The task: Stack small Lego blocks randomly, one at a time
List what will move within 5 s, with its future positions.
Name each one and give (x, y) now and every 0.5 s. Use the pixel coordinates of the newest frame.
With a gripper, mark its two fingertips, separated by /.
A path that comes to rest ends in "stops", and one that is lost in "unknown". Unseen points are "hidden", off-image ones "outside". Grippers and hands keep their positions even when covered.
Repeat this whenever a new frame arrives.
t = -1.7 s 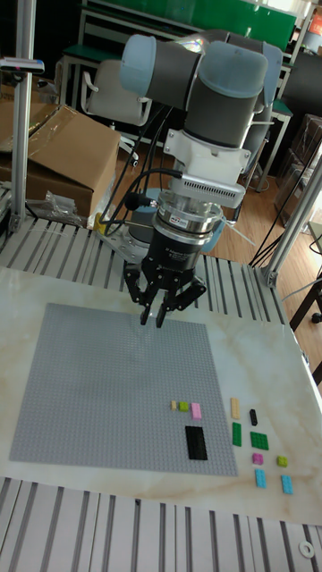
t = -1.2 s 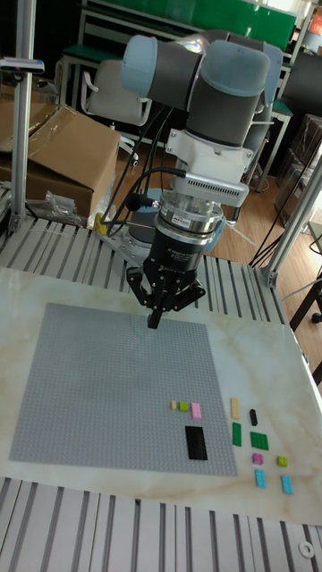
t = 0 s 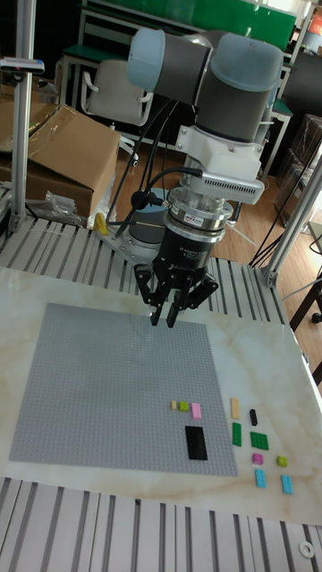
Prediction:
black two-finger gripper: (154, 325)/(170, 327) (154, 325)/(171, 327) (161, 326)/(177, 328) (169, 327)/(185, 329) (177, 329)/(193, 330) (189, 334)/(206, 335) (202, 340)/(220, 342) (212, 351)/(230, 353) (221, 363)/(239, 364) (223, 368)/(241, 369) (223, 370)/(241, 371)

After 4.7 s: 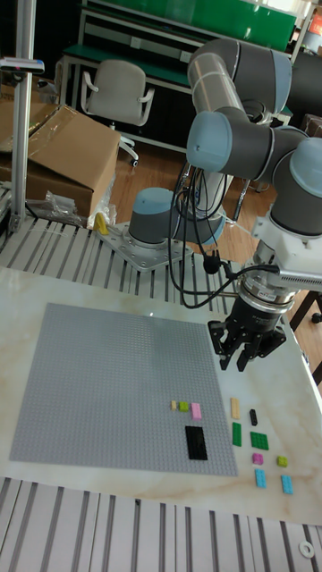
black two-finger gripper: (223, 369)/(241, 371) (223, 370)/(241, 371) (226, 371)/(243, 372) (232, 375)/(249, 377) (241, 383)/(256, 385) (244, 388)/(259, 389) (245, 392)/(261, 394) (248, 398)/(263, 400) (250, 404)/(265, 406) (253, 409)/(268, 411) (254, 412)/(268, 414)

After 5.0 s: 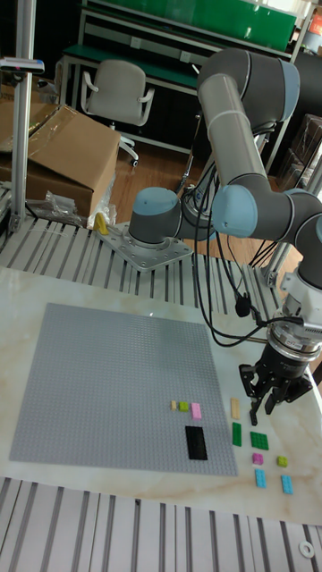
narrow black Lego brick: (254, 417) (254, 417) (254, 417) (254, 417) (254, 417) (254, 417) (254, 415) (254, 412) (244, 407) (232, 401) (218, 395)
black two-finger gripper: (254, 412)/(268, 414) (250, 416)/(264, 418) (250, 417)/(264, 420) (250, 417)/(263, 420) (250, 418)/(263, 420) (250, 418)/(262, 421) (250, 416)/(260, 418) (251, 413)/(258, 415) (241, 408)/(248, 410) (229, 403)/(236, 404) (215, 397)/(222, 399)

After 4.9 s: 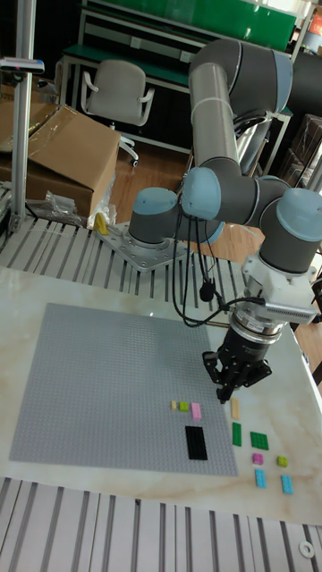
narrow black Lego brick: (222, 396) (202, 392) (189, 393) (178, 396) (174, 397) (169, 400) (167, 401) (165, 403) (164, 404) stops
black two-finger gripper: (219, 398)/(226, 400) (199, 394)/(206, 396) (186, 396)/(193, 397) (174, 398)/(182, 400) (170, 400)/(178, 401) (166, 402)/(173, 404) (163, 404)/(171, 405) (161, 405)/(169, 406) (160, 406)/(168, 407) stops

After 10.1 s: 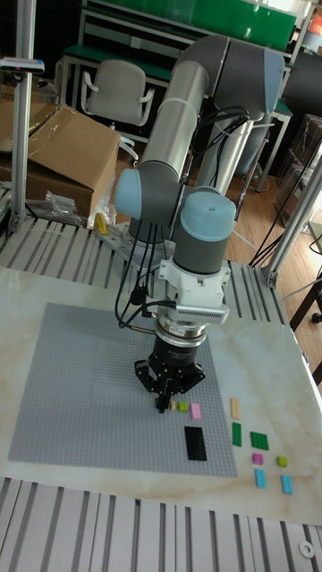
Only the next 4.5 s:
black two-finger gripper: (157, 408)/(166, 409) (157, 408)/(165, 409) (156, 408)/(165, 409) (156, 408)/(165, 409) (156, 408)/(165, 409) (155, 407)/(163, 408) (155, 408)/(163, 409) (155, 408)/(163, 409) (153, 407)/(165, 408) (151, 406)/(168, 407)

